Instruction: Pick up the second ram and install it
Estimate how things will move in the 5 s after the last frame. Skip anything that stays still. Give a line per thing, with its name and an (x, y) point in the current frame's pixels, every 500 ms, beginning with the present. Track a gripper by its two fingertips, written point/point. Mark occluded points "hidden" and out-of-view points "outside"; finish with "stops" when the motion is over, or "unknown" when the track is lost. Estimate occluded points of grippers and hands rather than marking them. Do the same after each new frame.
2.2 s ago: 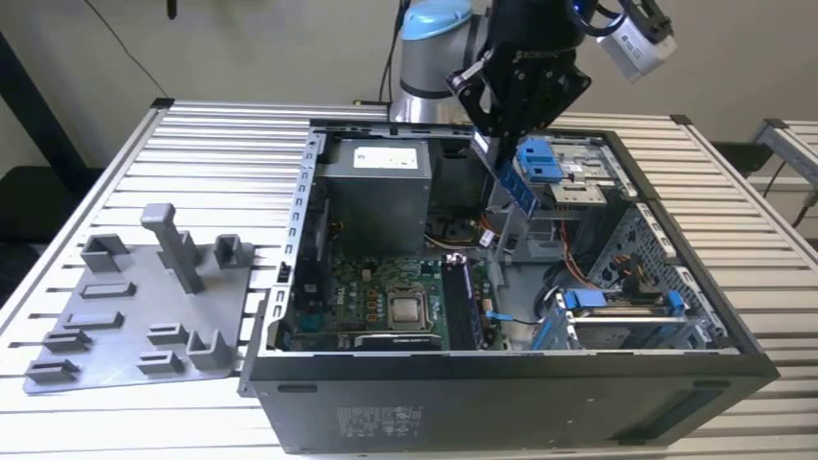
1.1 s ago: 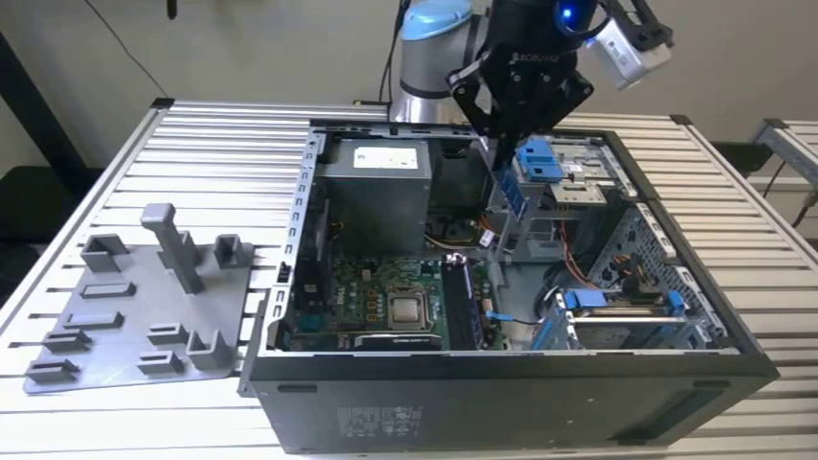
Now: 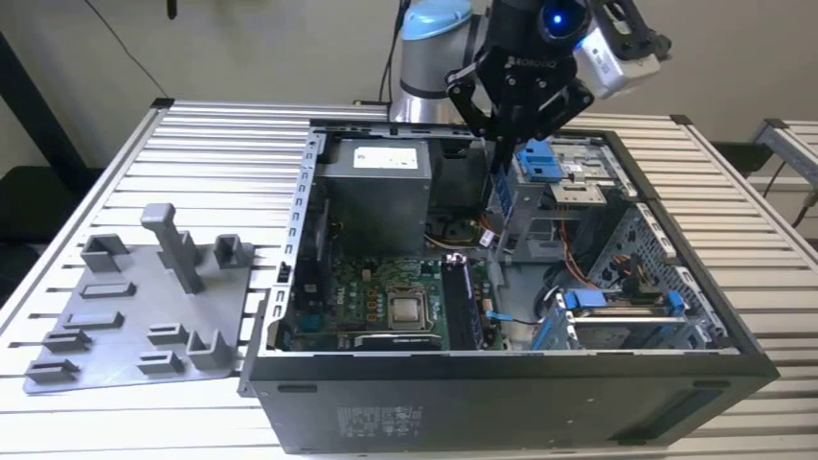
RAM stick: (498, 181) (498, 185) (496, 189) (494, 196) (492, 203) (491, 206) (490, 212) (487, 221) (485, 231) (482, 240) (478, 249)
gripper: (498, 168)/(494, 167) (498, 169)/(494, 169) (498, 175)/(494, 175) (496, 181)/(491, 181) (494, 188)/(490, 188) (493, 190)/(489, 190) (492, 195)/(489, 194) (491, 205)/(487, 205) (489, 217)/(485, 217) (482, 225)/(478, 225) (479, 232)/(476, 232)

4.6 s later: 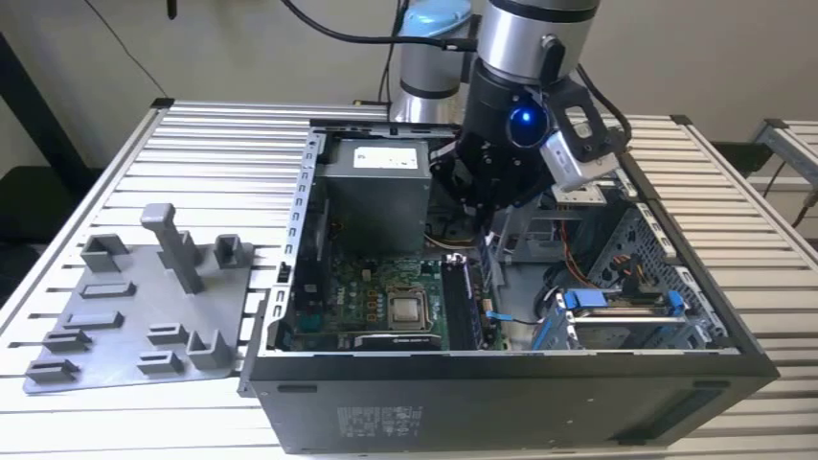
RAM stick: (481, 243) (477, 250) (475, 257) (472, 263) (469, 268) (467, 273) (466, 278) (464, 282) (462, 287) (461, 292) (460, 296)
gripper: (481, 227)/(477, 227) (479, 233)/(475, 233) (476, 239)/(472, 239) (473, 244)/(469, 244) (470, 250)/(466, 249) (468, 255)/(464, 255) (466, 260)/(463, 260) (465, 265)/(461, 265) (464, 269)/(460, 269) (462, 274)/(459, 274) (461, 278)/(458, 278)

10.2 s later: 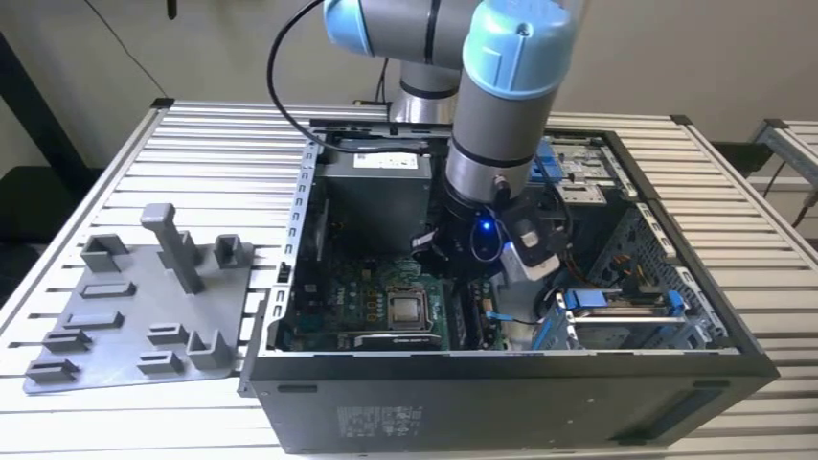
gripper: (459, 291)/(456, 291) (458, 293)/(455, 293) (458, 296)/(454, 296) (458, 296)/(454, 296) (462, 292)/(452, 292) (464, 281)/(455, 281) (465, 278)/(455, 278) (461, 276)/(460, 276) stops

